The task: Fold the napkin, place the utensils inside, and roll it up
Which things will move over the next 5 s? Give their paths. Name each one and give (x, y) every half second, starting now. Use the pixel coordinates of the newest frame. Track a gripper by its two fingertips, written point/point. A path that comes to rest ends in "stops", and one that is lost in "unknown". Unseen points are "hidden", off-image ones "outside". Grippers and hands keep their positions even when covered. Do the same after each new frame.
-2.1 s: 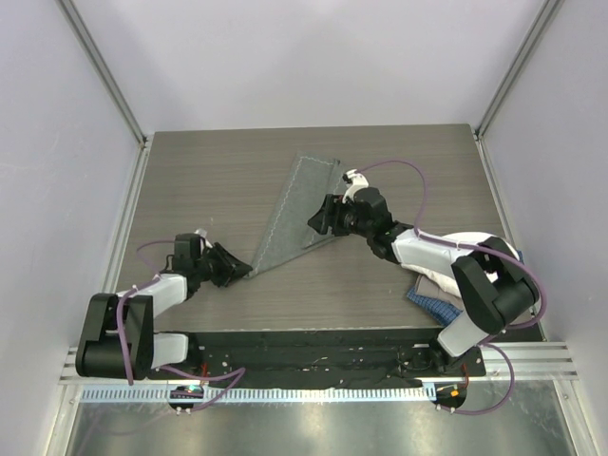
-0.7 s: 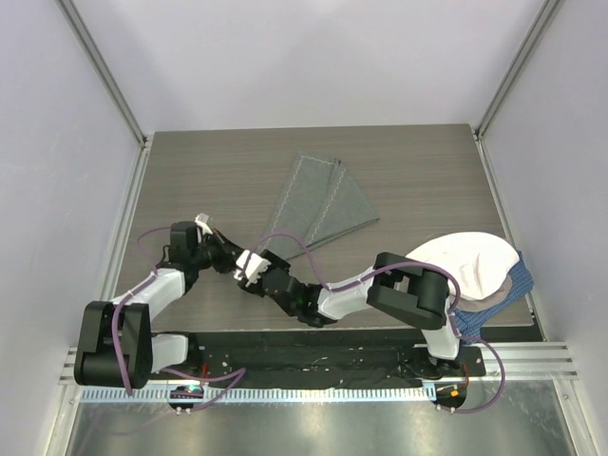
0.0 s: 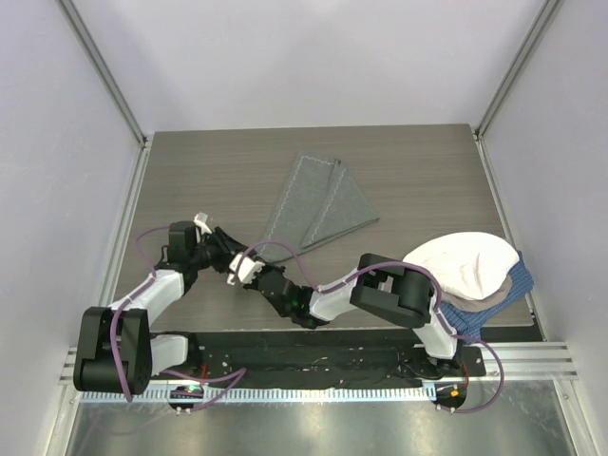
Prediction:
grey stitched napkin: (316, 208) (316, 208) (309, 215) (306, 215) (305, 215) (307, 213) (309, 212) stops
robot's left gripper: (251, 257)/(255, 251) (216, 237)/(226, 217) (191, 217)/(202, 196) (188, 214)/(200, 194) (188, 215)/(200, 196) (188, 215)/(201, 196) (189, 217)/(201, 197) (189, 217)/(202, 198) (215, 224)/(230, 207) (253, 243)/(269, 227) (258, 241)/(273, 226)
robot's right gripper: (256, 257)/(256, 257) (255, 258)/(255, 257) (238, 256)/(238, 256) (265, 221)/(266, 221) (308, 230)/(309, 230) (325, 227)/(326, 227) (342, 227)/(342, 227) (351, 222)/(352, 222) (354, 224)/(358, 225) (347, 210)/(371, 211) (346, 226)/(365, 226)

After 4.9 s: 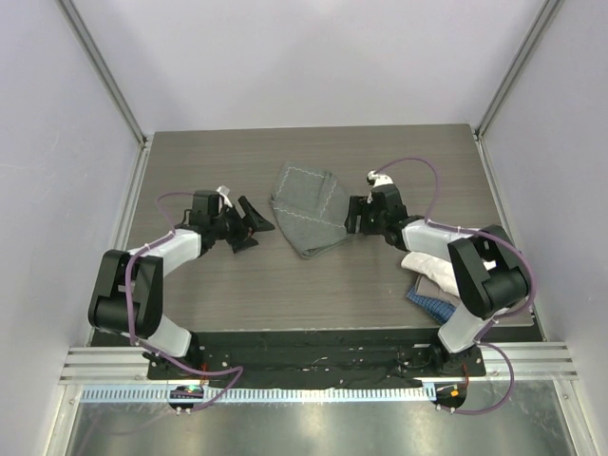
grey stitched napkin: (312, 212) (312, 212) (311, 215) (307, 223) (306, 226) (306, 226) (306, 226) (306, 227) (306, 227) stops
robot's left gripper: (257, 242)/(273, 226) (258, 242)/(273, 227) (258, 251)/(273, 236) (263, 258)/(275, 246) (268, 264)/(279, 252) (274, 264)/(279, 260) (279, 261)/(279, 260) (282, 259)/(282, 259) (277, 256)/(277, 256) (271, 254)/(271, 254) (268, 255)/(269, 254)
robot's right gripper: (346, 224)/(369, 223) (349, 227)/(360, 226) (349, 240)/(349, 240) (334, 260)/(335, 260) (334, 260)/(335, 260) (334, 258)/(339, 259) (340, 253)/(360, 255) (300, 267)/(322, 252) (275, 274)/(293, 256) (294, 268)/(310, 254) (302, 262)/(311, 254)

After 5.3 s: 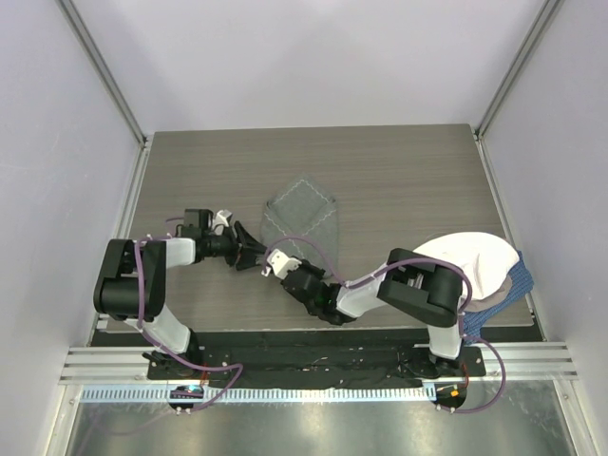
robot's left gripper: (265, 261)/(269, 250) (240, 257)/(253, 242) (228, 257)/(244, 244) (238, 267)/(254, 255) (243, 268)/(257, 259) (251, 261)/(258, 257) (255, 252)/(255, 251) (256, 251)/(256, 251) (253, 256)/(253, 256) stops
robot's right gripper: (302, 262)/(304, 259) (292, 261)/(292, 260) (285, 268)/(286, 267) (287, 267)/(287, 266) (287, 267)/(287, 266) (287, 266)/(287, 266) (286, 266)/(289, 265) (291, 266)/(307, 252) (273, 269)/(289, 244) (271, 278)/(281, 255) (282, 269)/(282, 269)

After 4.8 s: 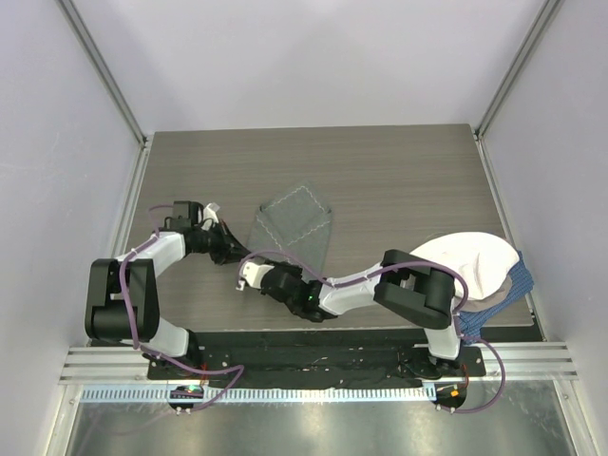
robot's left gripper: (252, 256)/(252, 255) (237, 256)/(249, 244) (226, 262)/(241, 249) (239, 264)/(254, 255) (242, 285)/(257, 272) (261, 265)/(271, 252) (260, 248)/(268, 234) (250, 234)/(262, 223) (236, 246)/(253, 237) (238, 250)/(254, 241) (242, 249)/(256, 242)

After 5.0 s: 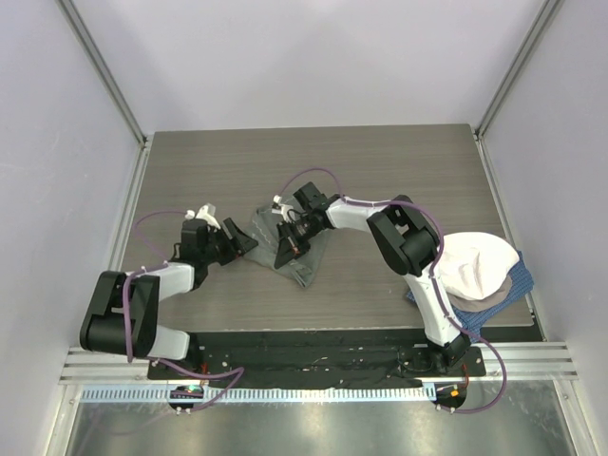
robot's left gripper: (242, 250)/(256, 242) (250, 247)/(252, 246) (250, 245)/(251, 245) (249, 247)/(249, 247) stops
robot's right gripper: (278, 267)/(279, 267) (279, 267)/(280, 267) (291, 257)/(306, 247) (292, 275)/(306, 254) (296, 274)/(302, 263) (295, 273)/(296, 273) (299, 271)/(303, 268) (286, 266)/(295, 257) (299, 279)/(305, 275) (300, 278)/(307, 273) (268, 278)/(280, 258)

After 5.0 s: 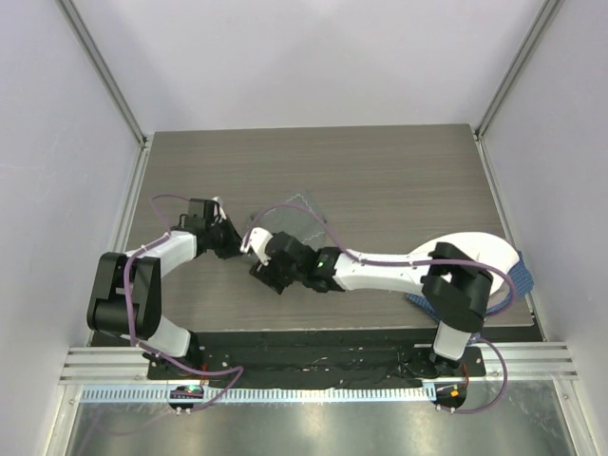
grey stitched napkin: (285, 237) (285, 236) (286, 236) (285, 250) (286, 256) (287, 255) (288, 254) (287, 250) (285, 245) (284, 242) (283, 248)
robot's left gripper: (249, 250)/(250, 250) (250, 252)/(250, 251) (248, 253)/(255, 248) (232, 254)/(250, 242) (232, 264)/(249, 253) (232, 268)/(249, 258) (243, 260)/(249, 256) (246, 255)/(247, 255) stops
robot's right gripper: (268, 277)/(280, 257) (269, 273)/(278, 254) (271, 266)/(274, 259) (272, 276)/(273, 273) (270, 280)/(271, 279) (270, 275)/(271, 275) (271, 274)/(272, 275) (267, 262)/(275, 260) (270, 280)/(279, 257) (273, 274)/(279, 253) (269, 269)/(271, 262)

